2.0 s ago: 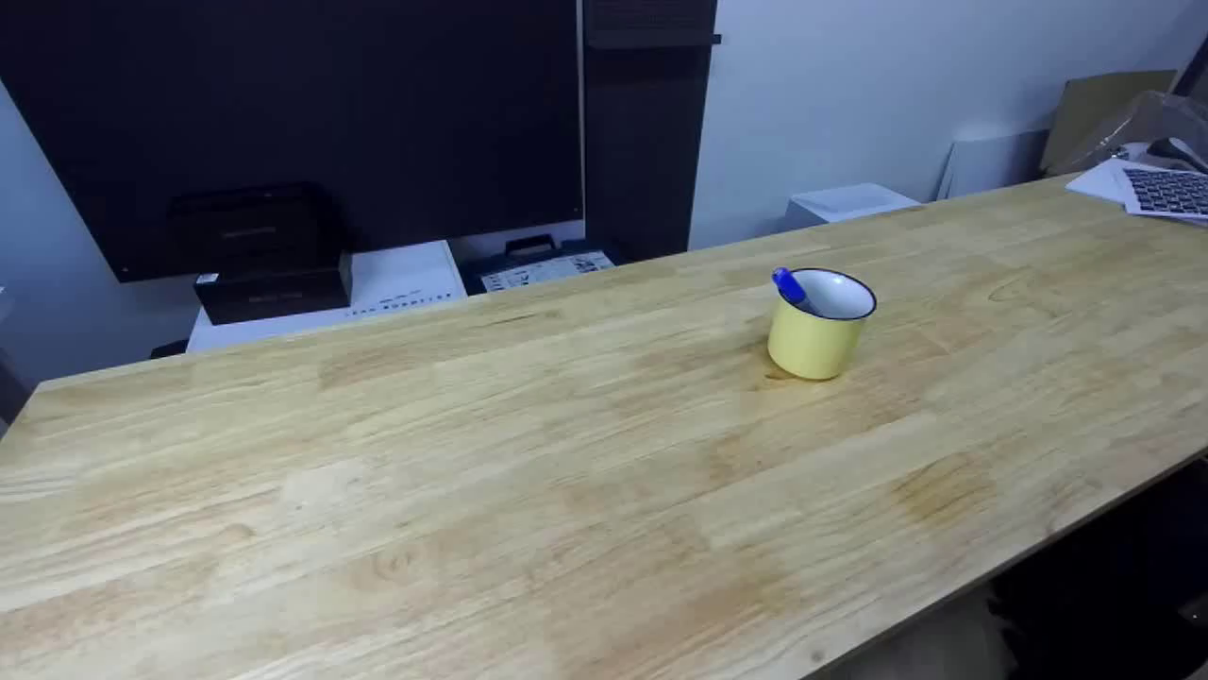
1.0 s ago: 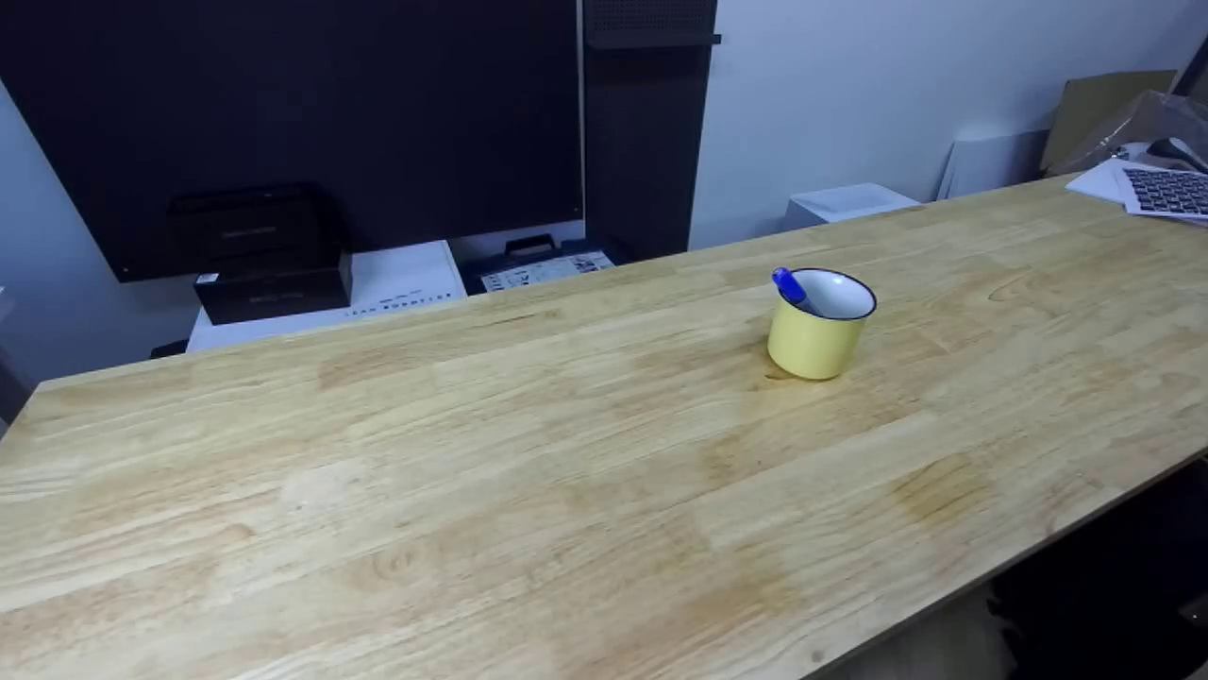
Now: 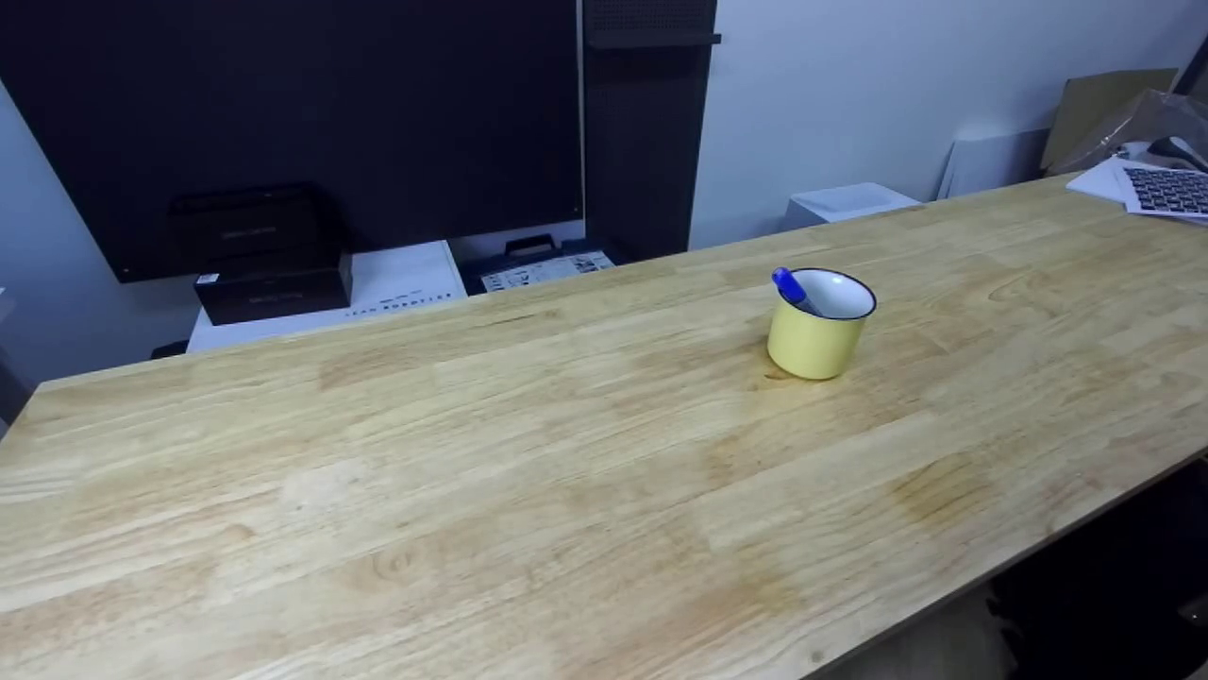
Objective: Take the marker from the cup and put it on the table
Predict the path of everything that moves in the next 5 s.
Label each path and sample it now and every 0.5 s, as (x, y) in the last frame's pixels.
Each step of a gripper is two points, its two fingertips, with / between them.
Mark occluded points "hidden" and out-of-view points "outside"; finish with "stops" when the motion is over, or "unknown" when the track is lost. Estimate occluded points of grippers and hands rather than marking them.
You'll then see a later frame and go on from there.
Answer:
gripper: outside outside (1117, 107)/(1078, 67) (1054, 207)/(1021, 211) (1024, 234)/(987, 249) (984, 229)/(956, 265) (861, 177)/(832, 208) (826, 161)/(796, 187) (730, 178)/(705, 200) (721, 194)/(695, 215) (723, 195)/(698, 217)

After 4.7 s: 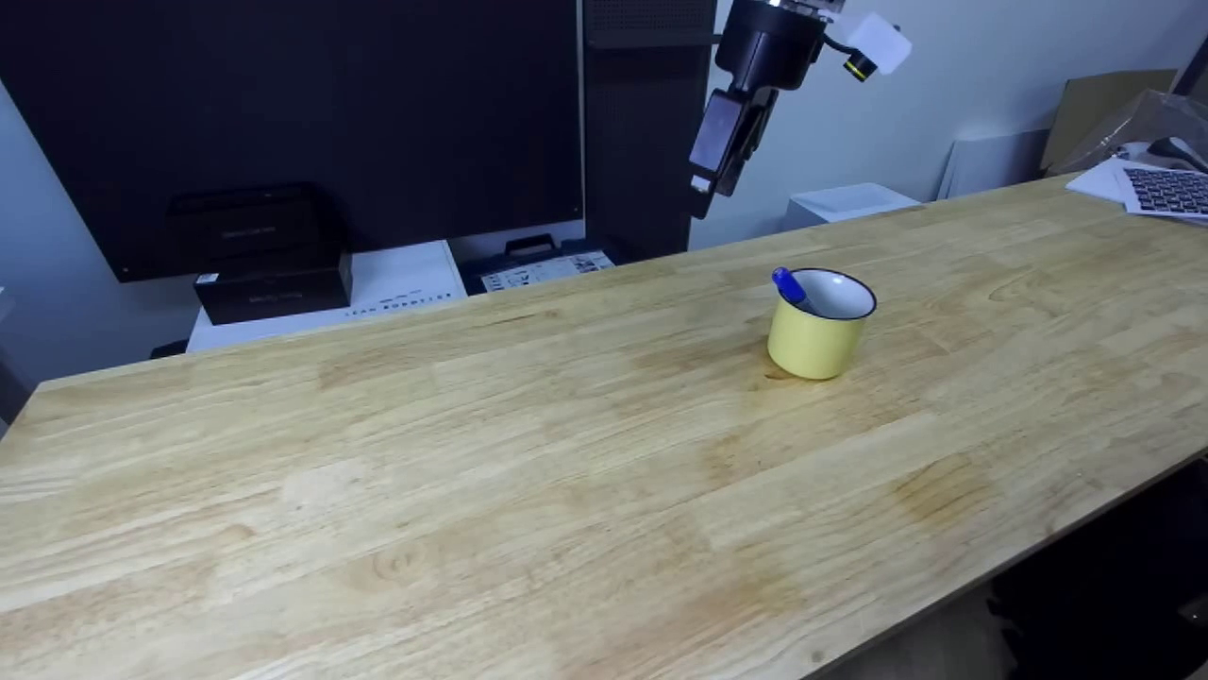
gripper: (721, 194)/(695, 215) (738, 206)/(715, 231) (754, 259)/(733, 288) (762, 244)/(741, 273) (770, 264)/(753, 298) (767, 264)/(757, 288) (780, 263)/(777, 270) (797, 259)/(796, 261) (821, 207)/(820, 207) (814, 215)/(806, 234) (805, 253)/(798, 292)

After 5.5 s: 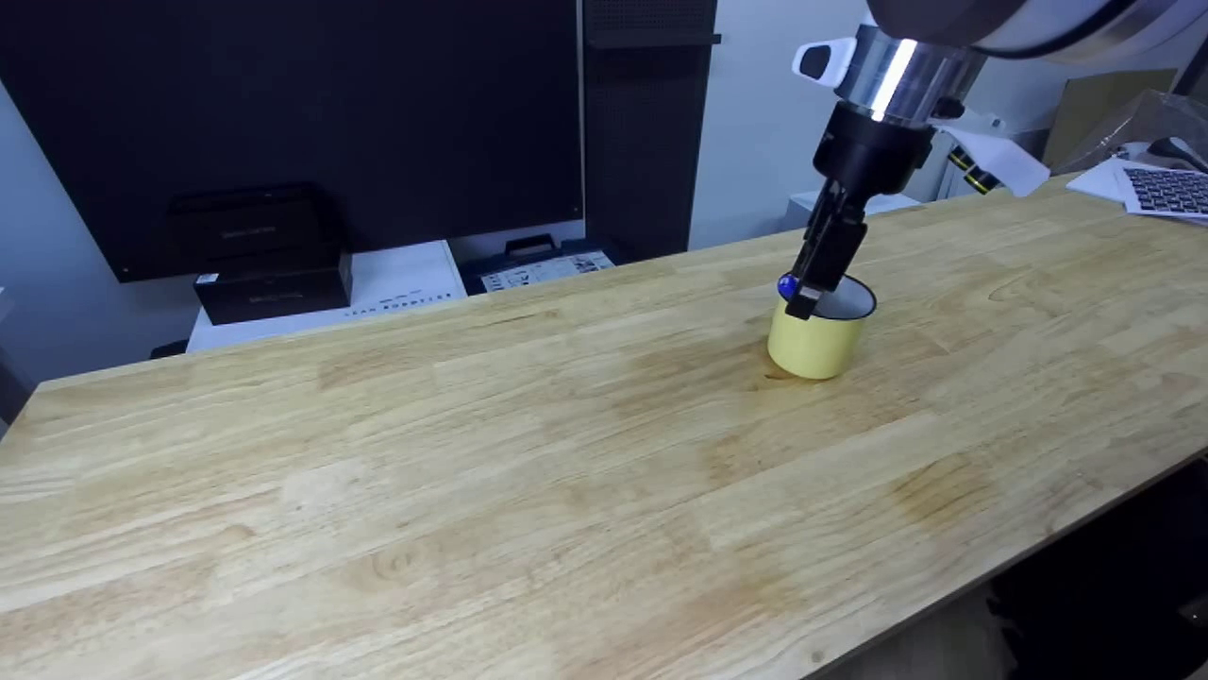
blue and grey marker: (812, 315) (812, 315) (815, 299) (831, 227) (912, 158) (948, 215) (928, 262) (892, 283) (880, 300) (872, 316) (865, 332)
gripper: (802, 278)/(798, 314) (790, 290)/(788, 305) (787, 271)/(785, 280) (812, 184)/(807, 191) (901, 81)/(895, 84) (965, 162)/(959, 164) (877, 234)/(869, 236) (869, 240)/(861, 241) (867, 267)/(858, 268) (853, 282)/(844, 282) (858, 280)/(829, 279)

